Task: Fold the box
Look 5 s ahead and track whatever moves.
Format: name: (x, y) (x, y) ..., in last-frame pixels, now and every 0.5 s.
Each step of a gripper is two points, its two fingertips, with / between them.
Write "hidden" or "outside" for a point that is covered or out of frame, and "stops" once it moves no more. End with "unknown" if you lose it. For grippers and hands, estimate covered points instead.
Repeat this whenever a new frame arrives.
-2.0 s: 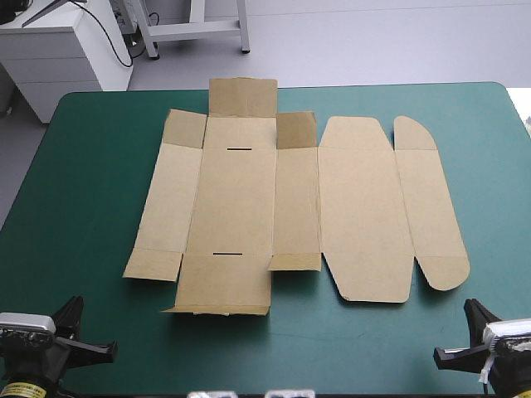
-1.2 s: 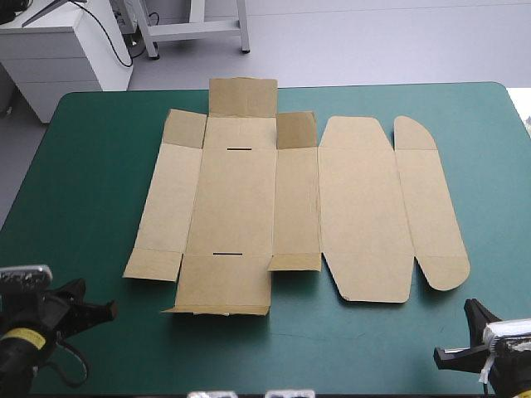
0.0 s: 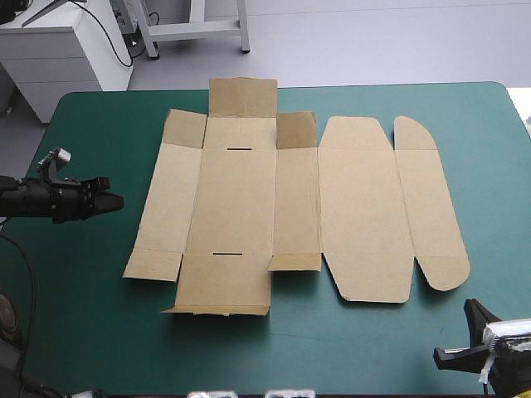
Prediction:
brown cardboard box: (295, 201) (295, 201) (295, 201) (298, 201) (296, 201) (280, 202) (270, 206) (277, 221) (285, 236) (290, 248) (289, 252)
left gripper: (121, 198)/(124, 204) (135, 206)/(120, 220) (156, 213)/(132, 232) (179, 217)/(155, 234) (176, 217)/(154, 231) (156, 211)/(142, 218) (147, 200)/(139, 199) (175, 173)/(169, 161) (203, 145)/(199, 124) (224, 127)/(223, 99) (226, 140)/(225, 121)
right gripper: (436, 357)/(469, 301) (436, 357)/(469, 301) (436, 357)/(469, 301) (436, 357)/(469, 301) (436, 357)/(469, 301) (436, 357)/(469, 301) (436, 357)/(469, 301) (436, 357)/(469, 301) (436, 357)/(469, 301) (436, 355)/(468, 300) (436, 346)/(467, 297)

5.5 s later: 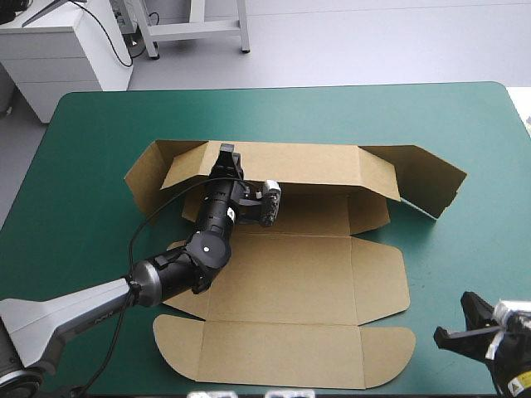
brown cardboard box: (289, 256) (289, 256) (289, 256) (289, 256) (288, 257) (284, 259) (278, 260) (273, 261) (268, 261) (262, 260) (258, 260)
left gripper: (227, 154)/(227, 144) (227, 154)/(227, 144) (227, 154)/(227, 144) (227, 154)/(227, 144) (227, 154)/(227, 144) (225, 154)/(225, 144) (223, 154)/(223, 144) (220, 154)/(220, 144) stops
right gripper: (436, 337)/(465, 294) (410, 218)/(445, 202) (378, 126)/(411, 129) (382, 132)/(400, 130) (384, 147)/(396, 145) (392, 163)/(401, 161) (402, 176)/(409, 173) (413, 189)/(418, 185) (408, 199)/(412, 196) (400, 210)/(403, 207) (397, 217)/(400, 214)

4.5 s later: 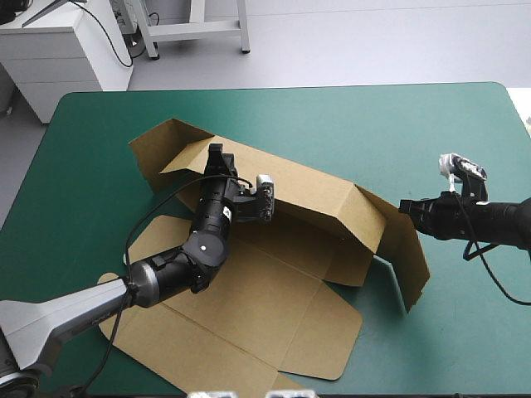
brown cardboard box: (262, 260) (258, 260) (250, 260) (247, 259) (248, 259) (250, 259) (250, 259) (255, 257) (274, 249) (282, 244) (292, 232)
left gripper: (217, 154)/(216, 144) (217, 154)/(216, 144) (218, 154)/(218, 144) (218, 154)/(218, 144) (217, 154)/(217, 144) (217, 154)/(217, 144) (217, 154)/(217, 144) (222, 151)/(222, 141) (247, 135)/(247, 124) (255, 126)/(255, 115) (262, 113)/(262, 100)
right gripper: (400, 210)/(403, 207) (397, 217)/(400, 214) (395, 238)/(398, 233) (389, 251)/(392, 245) (383, 255)/(386, 249) (377, 259)/(380, 252) (383, 249)/(386, 240) (414, 213)/(418, 196) (416, 189)/(415, 176) (426, 159)/(422, 144) (435, 150)/(428, 134)

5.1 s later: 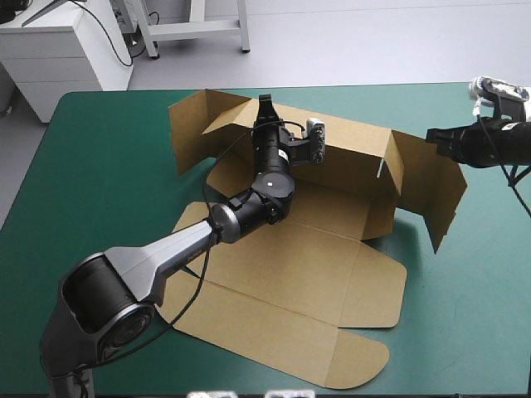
brown cardboard box: (295, 228) (294, 232) (292, 234) (289, 235) (282, 236) (276, 237) (274, 237) (274, 237) (278, 238) (286, 241) (300, 237)
left gripper: (265, 109)/(265, 95) (261, 116)/(261, 99) (262, 120)/(262, 102) (263, 122)/(263, 104) (264, 122)/(264, 104) (265, 122)/(265, 104) (265, 122)/(265, 104) (265, 122)/(265, 104) (263, 122)/(263, 104) (266, 123)/(266, 105) (279, 130)/(280, 111)
right gripper: (436, 151)/(429, 135) (439, 143)/(430, 126) (432, 149)/(427, 135) (424, 166)/(426, 161) (407, 187)/(409, 181) (389, 208)/(392, 202) (367, 219)/(369, 212) (349, 222)/(355, 216) (345, 218)/(368, 203) (349, 212)/(388, 186) (350, 194)/(389, 171)

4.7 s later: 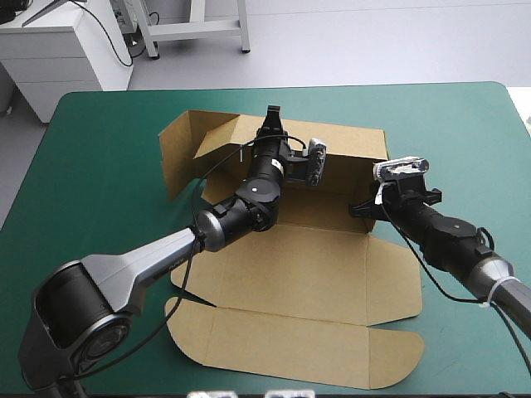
brown cardboard box: (290, 243) (307, 233) (307, 227) (305, 223) (301, 230) (301, 233) (302, 233) (306, 234) (313, 245) (318, 258) (314, 256)
left gripper: (273, 124)/(274, 106) (284, 137)/(285, 115) (292, 176)/(294, 134) (290, 207)/(291, 153) (252, 208)/(210, 120) (164, 168)/(146, 115) (98, 153)/(102, 133) (84, 169)/(89, 157) (85, 170)/(91, 159) stops
right gripper: (350, 210)/(390, 186) (350, 183)/(389, 161) (354, 177)/(388, 162) (354, 173)/(387, 159) (347, 177)/(380, 162) (346, 178)/(377, 163) (354, 173)/(377, 161) (368, 162)/(383, 156) (381, 163)/(395, 159) (386, 176)/(398, 172) (374, 180)/(386, 177)

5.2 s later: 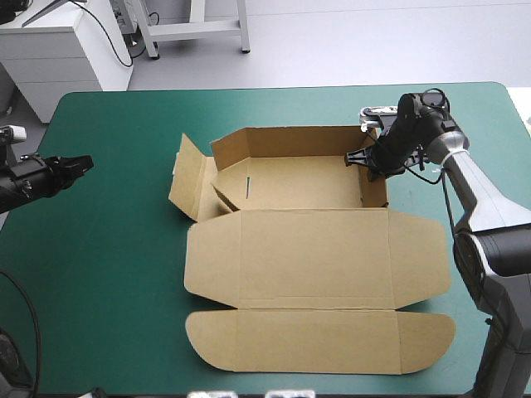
brown cardboard box: (313, 251) (307, 251) (307, 251) (303, 250) (297, 242) (296, 223) (296, 210) (299, 209) (306, 208) (336, 210) (339, 210)
left gripper: (87, 171)/(93, 161) (87, 172)/(93, 163) (87, 175)/(93, 166) (87, 175)/(93, 166) (87, 172)/(93, 163) (87, 164)/(92, 155) (103, 157)/(108, 149) (147, 154)/(150, 146) (191, 152)/(193, 144) (228, 156)/(229, 149) (231, 152)/(231, 144)
right gripper: (370, 180)/(382, 177) (355, 169)/(392, 168) (356, 180)/(394, 181) (360, 201)/(388, 202) (370, 199)/(382, 197) (373, 174)/(384, 171) (375, 157)/(386, 154) (376, 153)/(388, 150) (378, 149)/(390, 147) (389, 147)/(401, 144) (390, 148)/(402, 145)

